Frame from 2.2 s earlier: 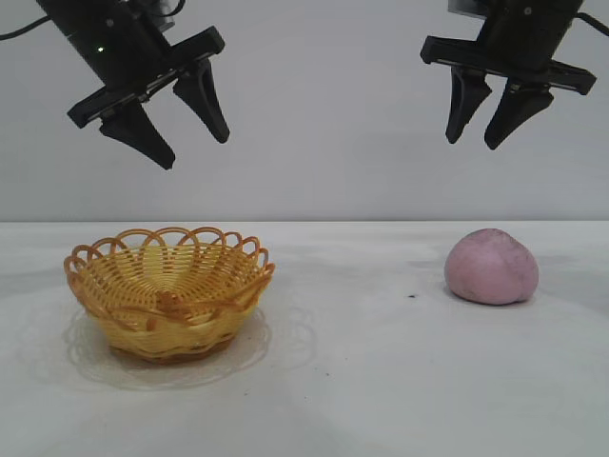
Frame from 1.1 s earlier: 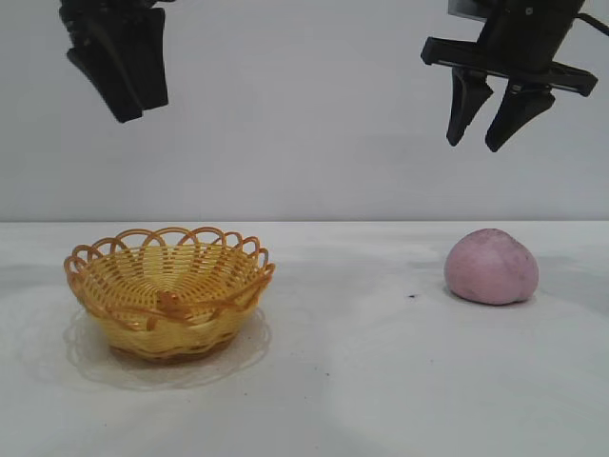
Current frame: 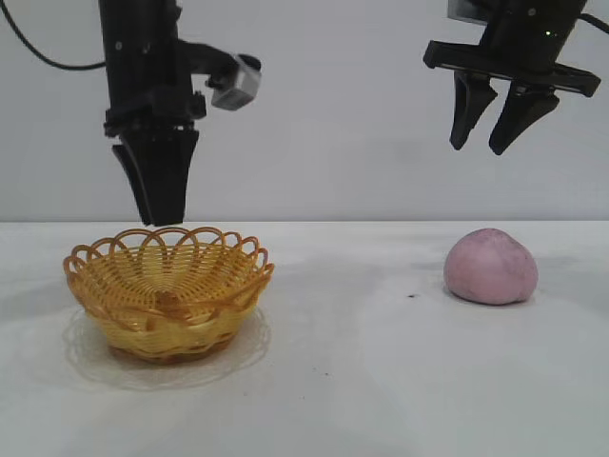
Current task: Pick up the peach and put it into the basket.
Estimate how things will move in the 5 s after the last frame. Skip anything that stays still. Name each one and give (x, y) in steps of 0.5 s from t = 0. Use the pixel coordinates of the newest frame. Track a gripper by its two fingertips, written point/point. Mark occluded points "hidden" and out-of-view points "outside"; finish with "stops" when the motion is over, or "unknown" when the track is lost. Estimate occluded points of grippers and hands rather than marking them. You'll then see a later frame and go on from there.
yellow wicker basket: (168, 294) (171, 295) (219, 253) (272, 185) (286, 188) (298, 229) (298, 259) (298, 266) stops
robot's left gripper: (158, 234)/(166, 236) (154, 272)/(158, 274) (174, 263)/(174, 263) (179, 174)/(179, 174) (211, 205)/(211, 205) (215, 243)/(215, 243) (198, 280)/(238, 252) (146, 215)/(199, 184) outside/(3, 203) outside outside

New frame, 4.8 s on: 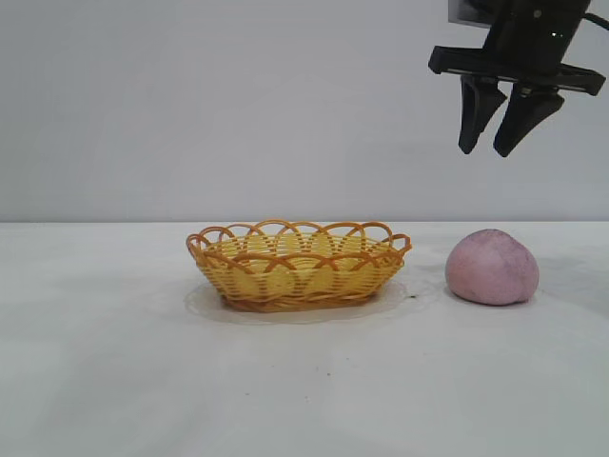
pink peach: (491, 268) (491, 268) (491, 268) (491, 268) (491, 268) (491, 268) (491, 268) (491, 268) (485, 251) (446, 150) (337, 147)
robot's right gripper: (467, 159)/(489, 162) (466, 159)/(491, 162) (466, 159)/(491, 162) (466, 159)/(491, 162) (483, 123)/(508, 125) (479, 112)/(505, 113) (473, 153)/(500, 153) (480, 254)/(507, 252) (497, 257)/(497, 257) (445, 131)/(445, 131) (341, 132)/(341, 132)

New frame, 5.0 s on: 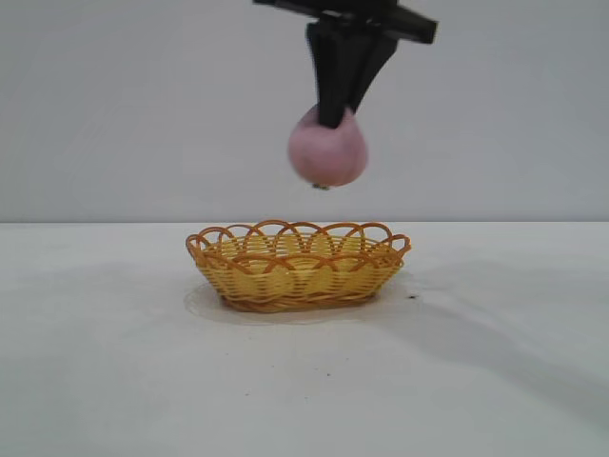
pink peach: (327, 148) (305, 213) (303, 248) (303, 253) stops
robot's right gripper: (331, 136)/(331, 136) (303, 203)/(308, 203) (292, 213)/(316, 213) (342, 178)/(365, 175) (512, 163)/(537, 162) (564, 103)/(591, 104) outside outside stops

